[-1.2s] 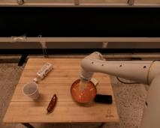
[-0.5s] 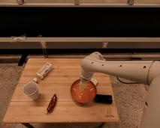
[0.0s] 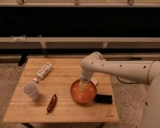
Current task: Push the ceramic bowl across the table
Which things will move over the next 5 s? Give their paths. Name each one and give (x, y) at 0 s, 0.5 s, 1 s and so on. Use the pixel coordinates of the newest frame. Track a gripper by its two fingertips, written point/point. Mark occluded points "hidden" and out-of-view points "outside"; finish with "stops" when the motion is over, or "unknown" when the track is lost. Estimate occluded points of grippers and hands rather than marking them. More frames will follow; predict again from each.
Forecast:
orange ceramic bowl: (84, 91) (84, 91) (84, 91) (84, 91) (84, 91) (84, 91) (83, 91) (81, 88) (79, 86) (73, 82) (68, 78)
robot's right gripper: (80, 90)/(80, 76) (80, 90)/(80, 76) (80, 90)/(80, 76) (79, 92)/(80, 78) (79, 96)/(79, 82) (80, 97)/(81, 84) (79, 95)/(79, 83) (76, 93)/(76, 81) (72, 90)/(72, 79) (66, 88)/(65, 77) (61, 85)/(59, 74)

